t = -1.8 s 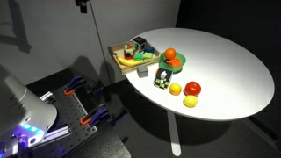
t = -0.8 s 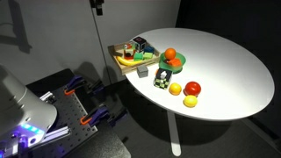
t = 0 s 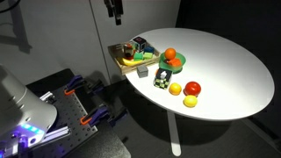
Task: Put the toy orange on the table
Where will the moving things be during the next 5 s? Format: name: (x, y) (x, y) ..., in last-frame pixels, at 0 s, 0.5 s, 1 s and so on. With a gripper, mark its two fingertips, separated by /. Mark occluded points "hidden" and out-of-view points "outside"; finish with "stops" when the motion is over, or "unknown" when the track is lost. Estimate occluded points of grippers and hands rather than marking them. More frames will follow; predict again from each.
gripper: (118, 25)/(111, 18) (131, 35)/(124, 28) (140, 40)/(131, 32) (140, 41)/(132, 34) (140, 42)/(132, 35) (145, 44)/(137, 35) (153, 42)/(146, 33) (159, 46)/(152, 38) (165, 50)/(157, 42) (172, 51)/(164, 43) (174, 52)/(166, 45)

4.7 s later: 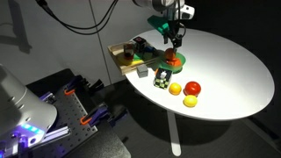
toy orange: (170, 54) (170, 54) (170, 54) (170, 54) (170, 54) (170, 54) (171, 54) (173, 51) (175, 47) (171, 44) (164, 45)
gripper: (174, 52)/(166, 44) (174, 52)/(166, 44) (175, 53)/(166, 46) (175, 55)/(166, 48) (175, 56)/(167, 49) (175, 57)/(166, 50) (174, 56)/(167, 51) (176, 54)/(169, 49) (178, 48)/(171, 43) (174, 45)/(168, 40) (168, 46)/(161, 41)

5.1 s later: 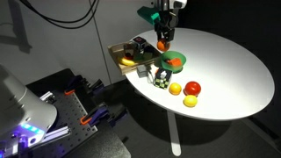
toy orange: (163, 45) (155, 50) (154, 55) (154, 60) (153, 64) (155, 68) (158, 69) stops
gripper: (166, 47)/(160, 41) (158, 52)/(152, 46) (152, 56)/(146, 50) (154, 62)/(148, 55) (155, 66)/(150, 59) (155, 67)/(149, 58) (156, 64)/(149, 55) (159, 55)/(151, 46) (157, 48)/(148, 40) (155, 41)/(145, 33) (154, 31)/(143, 26)

